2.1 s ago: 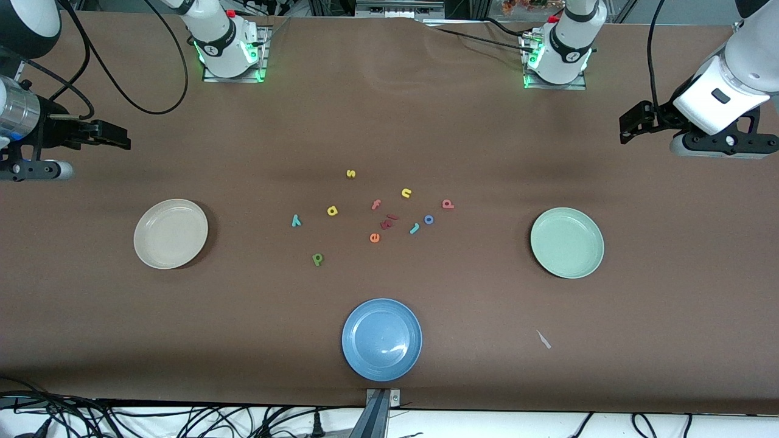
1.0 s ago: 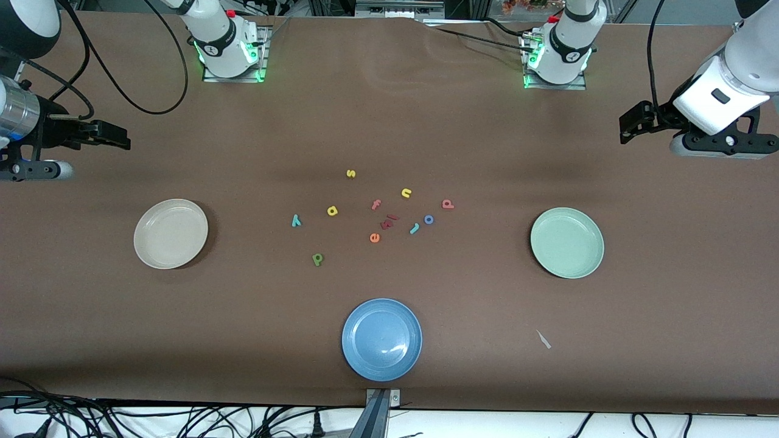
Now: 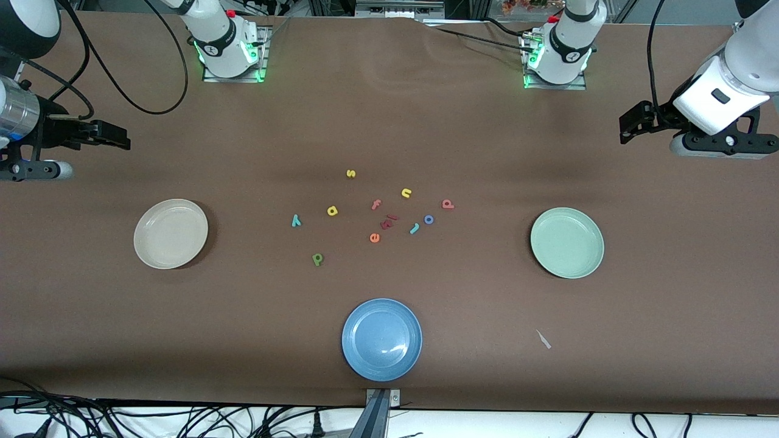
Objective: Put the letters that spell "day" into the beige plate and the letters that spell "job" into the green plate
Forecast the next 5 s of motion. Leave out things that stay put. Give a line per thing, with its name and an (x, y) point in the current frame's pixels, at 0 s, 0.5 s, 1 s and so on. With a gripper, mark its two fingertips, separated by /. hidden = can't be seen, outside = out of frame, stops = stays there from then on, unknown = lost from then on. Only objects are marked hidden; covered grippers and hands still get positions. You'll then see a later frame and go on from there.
robot's left gripper: (623, 139)/(671, 141) (623, 139)/(671, 141) (623, 139)/(671, 141) (623, 139)/(671, 141) (623, 139)/(671, 141) (623, 139)/(671, 141) (623, 139)/(671, 141) (623, 139)/(671, 141) (623, 139)/(672, 141) (604, 138)/(652, 143) (535, 134)/(577, 149)

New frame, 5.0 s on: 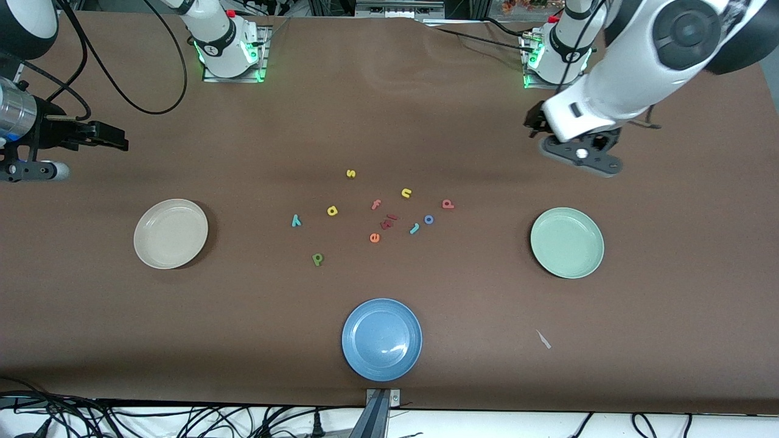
robot's left gripper: (535, 134)/(577, 149) (493, 159)/(521, 188) (461, 189)/(476, 221) (446, 185)/(455, 214) (445, 191)/(450, 212) (444, 194)/(447, 211) (446, 201)/(447, 209) (481, 204)/(483, 213) (545, 225)/(547, 235) (575, 232)/(578, 241) (573, 224)/(583, 249)
robot's right gripper: (80, 146)/(125, 147) (80, 147)/(125, 147) (80, 147)/(125, 147) (83, 149)/(128, 149) (103, 159)/(147, 157) (146, 174)/(188, 174) (194, 191)/(233, 195) (232, 206)/(269, 210) (261, 215)/(294, 217) (280, 218)/(311, 215) (280, 221)/(309, 215)

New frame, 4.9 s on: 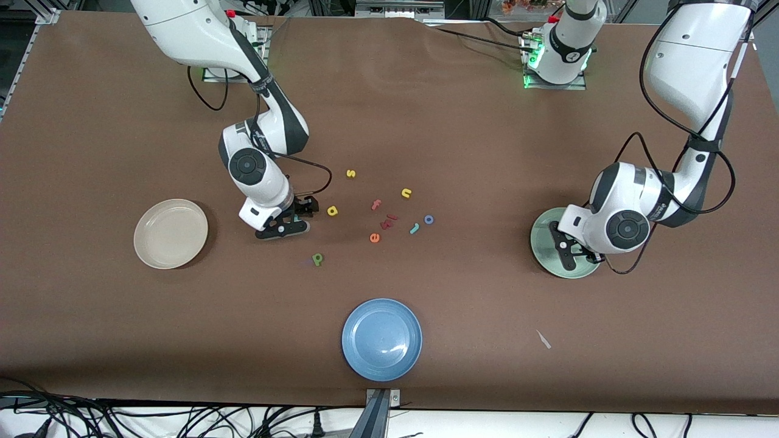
teal letter y: hidden (296, 220) (296, 220) hidden hidden (291, 229) hidden hidden hidden (187, 229) (187, 229)
robot's left gripper: (574, 226)/(582, 247) (537, 211)/(556, 239) (485, 200)/(512, 220) (430, 206)/(458, 221) (420, 207)/(439, 217) (420, 211)/(436, 220) (426, 216)/(434, 221) (430, 219)/(438, 223) (462, 223)/(471, 227) (529, 231)/(538, 236) (551, 225)/(559, 231)
robot's right gripper: (279, 220)/(309, 215) (281, 222)/(304, 218) (286, 223)/(303, 220) (291, 223)/(300, 222) (294, 225)/(302, 224) (283, 231)/(291, 229) (234, 232)/(243, 230) (190, 229)/(199, 227) (168, 225)/(176, 223) (167, 225)/(178, 222) (164, 229)/(195, 220)

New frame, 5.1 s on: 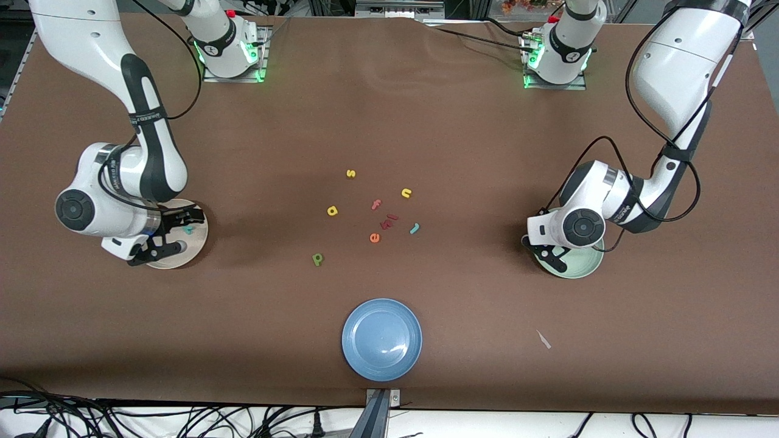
robot's left gripper: (552, 224)/(560, 230) (538, 219)/(559, 235) (492, 216)/(517, 239) (414, 212)/(442, 230) (401, 223)/(426, 240) (405, 223)/(421, 235) (415, 227)/(421, 232) (434, 234)/(438, 237) (502, 241)/(507, 244) (552, 249)/(556, 253) (551, 247)/(558, 254)
robot's right gripper: (169, 230)/(200, 220) (198, 228)/(230, 221) (240, 227)/(272, 222) (268, 238)/(300, 232) (291, 253)/(322, 241) (296, 263)/(325, 249) (303, 263)/(326, 252) (308, 262)/(324, 254) (311, 261)/(323, 255) (313, 261)/(321, 256) (301, 263)/(309, 259)

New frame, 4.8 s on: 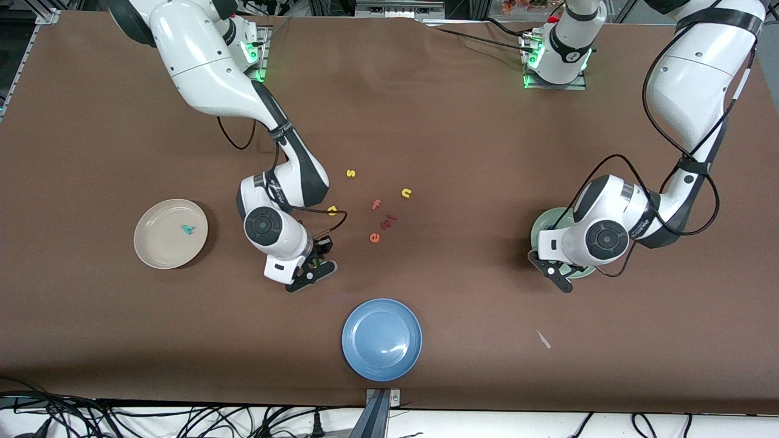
green letter d: (318, 258) hidden hidden hidden hidden hidden hidden hidden (174, 236) stops
robot's left gripper: (554, 249)/(558, 253) (546, 243)/(563, 259) (549, 227)/(578, 253) (601, 192)/(645, 218) (623, 184)/(672, 199) (630, 158)/(679, 165) (624, 157)/(672, 165) (623, 155)/(672, 162) (627, 156)/(675, 163) stops
robot's right gripper: (312, 261)/(320, 257) (274, 261)/(284, 257) (212, 248)/(222, 245) (178, 234)/(187, 231) (173, 230)/(182, 226) (165, 231)/(192, 220) (186, 233)/(218, 223) (234, 221)/(266, 215) (282, 209)/(315, 202) (308, 207)/(340, 200) (311, 211)/(341, 201)

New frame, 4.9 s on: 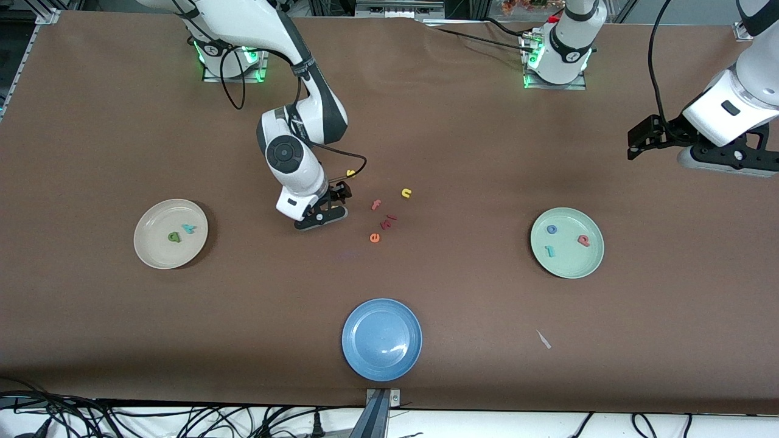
yellow letter a: hidden hidden (332, 211) (332, 211) (332, 211) (327, 212) (319, 215) (294, 217) (230, 218) (187, 221) (174, 227)
robot's right gripper: (311, 210)/(342, 201) (313, 215)/(341, 204) (320, 215)/(342, 206) (323, 215)/(338, 208) (324, 215)/(337, 209) (326, 215)/(336, 211) (328, 214)/(337, 210) (288, 218)/(297, 215) (225, 216)/(235, 214) (174, 219)/(184, 216) (162, 227)/(189, 220)

